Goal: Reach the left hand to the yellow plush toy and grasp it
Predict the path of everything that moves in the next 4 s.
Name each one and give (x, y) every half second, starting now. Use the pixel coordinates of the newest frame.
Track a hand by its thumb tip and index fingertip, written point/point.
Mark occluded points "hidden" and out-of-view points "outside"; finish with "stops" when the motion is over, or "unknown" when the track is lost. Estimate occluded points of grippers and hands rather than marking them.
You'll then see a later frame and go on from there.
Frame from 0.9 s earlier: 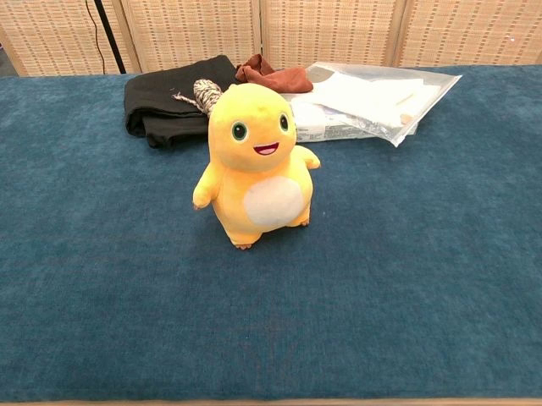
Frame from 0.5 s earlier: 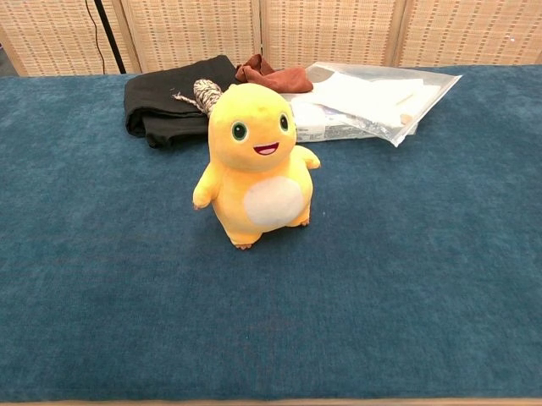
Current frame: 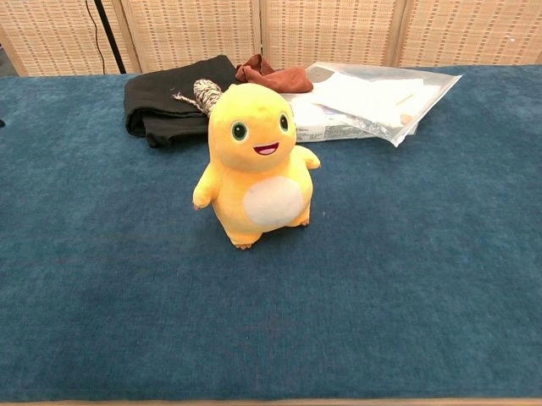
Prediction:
left robot hand: outside (91, 223)/(112, 160) (135, 217)/(151, 166) (173, 218)/(184, 174) (195, 211)/(200, 179) (206, 207)/(207, 181) (205, 202)/(204, 181) (201, 198)/(199, 180) (199, 195)/(197, 179)

